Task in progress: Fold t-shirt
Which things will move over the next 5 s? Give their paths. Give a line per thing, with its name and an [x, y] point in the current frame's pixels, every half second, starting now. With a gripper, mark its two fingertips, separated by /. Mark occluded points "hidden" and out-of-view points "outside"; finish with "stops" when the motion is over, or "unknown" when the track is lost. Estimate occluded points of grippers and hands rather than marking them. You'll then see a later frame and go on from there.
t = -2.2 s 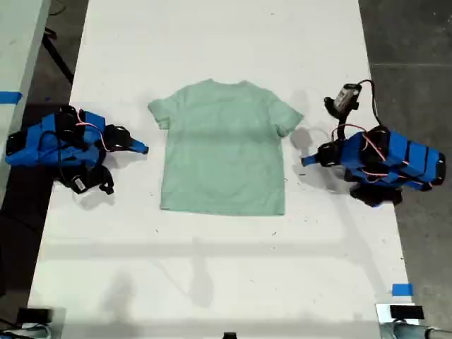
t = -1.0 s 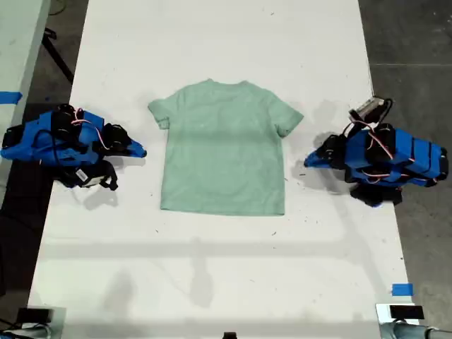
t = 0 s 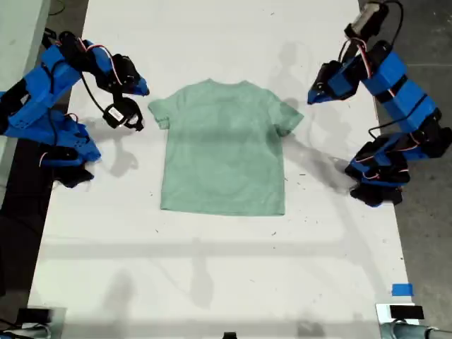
robot's left gripper: [146, 93]/[146, 93] [144, 87]/[159, 84] [145, 88]/[160, 85] [147, 90]/[161, 87] [148, 90]/[162, 87] [148, 90]/[162, 87] [150, 91]/[164, 88] [153, 92]/[169, 90] [160, 102]/[176, 100] [166, 103]/[179, 101] [168, 87]/[169, 86]
robot's right gripper: [312, 100]/[312, 100] [316, 93]/[296, 86] [311, 103]/[290, 103] [302, 113]/[297, 113] [302, 105]/[301, 105] [279, 98]/[278, 99] [245, 109]/[244, 109] [251, 110]/[238, 109] [265, 105]/[253, 104] [267, 112]/[258, 112] [270, 116]/[261, 116]

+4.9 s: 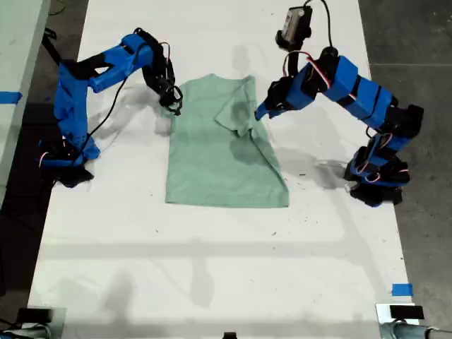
mint green t-shirt: [223, 143] [218, 141] [220, 144] [220, 144] [220, 144] [221, 144] [222, 144] [220, 143] [216, 142] stops
robot's left gripper: [167, 95]/[168, 94] [189, 80]/[189, 80] [221, 92]/[227, 91] [223, 71]/[237, 68] [173, 117]/[186, 122] [169, 144]/[181, 149] [171, 147]/[183, 152] [171, 148]/[183, 152] [171, 148]/[183, 153] [170, 149]/[182, 154] [157, 166]/[170, 170]
robot's right gripper: [269, 115]/[261, 115] [277, 120]/[270, 120] [285, 131]/[278, 131] [294, 140]/[287, 138] [297, 157]/[282, 157] [285, 172]/[268, 175] [281, 178]/[280, 178] [268, 169]/[268, 169] [237, 181]/[236, 181] [236, 179]/[216, 183] [251, 169]/[233, 172]

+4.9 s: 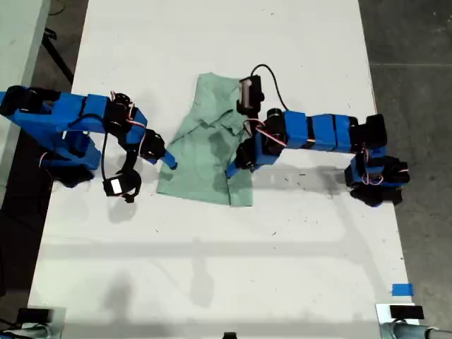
mint green t-shirt: [213, 143] [213, 143] [206, 143] [213, 145] [218, 146] [218, 147] [218, 147] [218, 147] [218, 147] [218, 147] [219, 153]
robot's left gripper: [158, 162]/[172, 167] [159, 171]/[172, 174] [160, 168]/[160, 168] [173, 164]/[173, 164] [200, 185]/[201, 186] [210, 163]/[225, 169] [160, 149]/[173, 152] [160, 180]/[174, 184] [178, 196]/[194, 202] [187, 204]/[199, 209] [190, 204]/[191, 204]
robot's right gripper: [251, 169]/[233, 172] [251, 169]/[235, 172] [251, 169]/[236, 171] [251, 169]/[238, 172] [253, 170]/[240, 173] [255, 169]/[243, 171] [271, 170]/[259, 172] [276, 180]/[255, 185] [266, 190]/[247, 195] [255, 197]/[244, 200] [250, 199]/[249, 200]

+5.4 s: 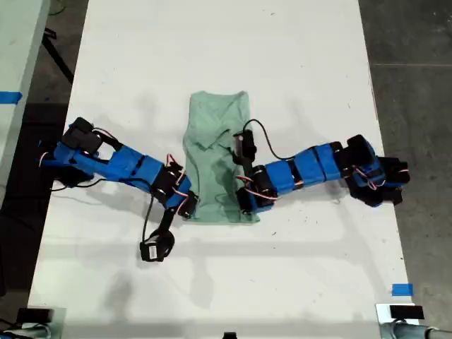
mint green t-shirt: [220, 158] [218, 148] [219, 130] [220, 118] [220, 118] [220, 118] [220, 118] [220, 118] [220, 118] [220, 117] [221, 111]
robot's left gripper: [187, 217]/[188, 218] [189, 192]/[190, 193] [191, 123]/[192, 123] [197, 106]/[198, 106] [191, 95]/[205, 95] [161, 110]/[164, 110] [148, 157]/[148, 157] stops
robot's right gripper: [253, 210]/[252, 210] [245, 181]/[244, 181] [243, 130]/[242, 130] [242, 103]/[242, 103] [260, 99]/[237, 96] [289, 100]/[279, 98] [305, 164]/[305, 164] [294, 159]/[294, 159] [231, 128]/[231, 128] [228, 125]/[228, 125] [225, 116]/[225, 116]

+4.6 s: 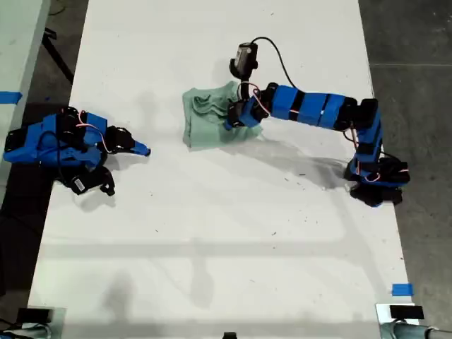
mint green t-shirt: [220, 117] [221, 110] [221, 102] [221, 99] stops
robot's right gripper: [228, 125]/[228, 125] [226, 112]/[226, 112] [227, 91]/[227, 91] [233, 99]/[233, 99] [228, 115]/[228, 115] [227, 96]/[227, 96] [232, 85]/[232, 85] [227, 80]/[227, 80] [237, 66]/[237, 66] [268, 123]/[268, 123] [304, 173]/[304, 173]

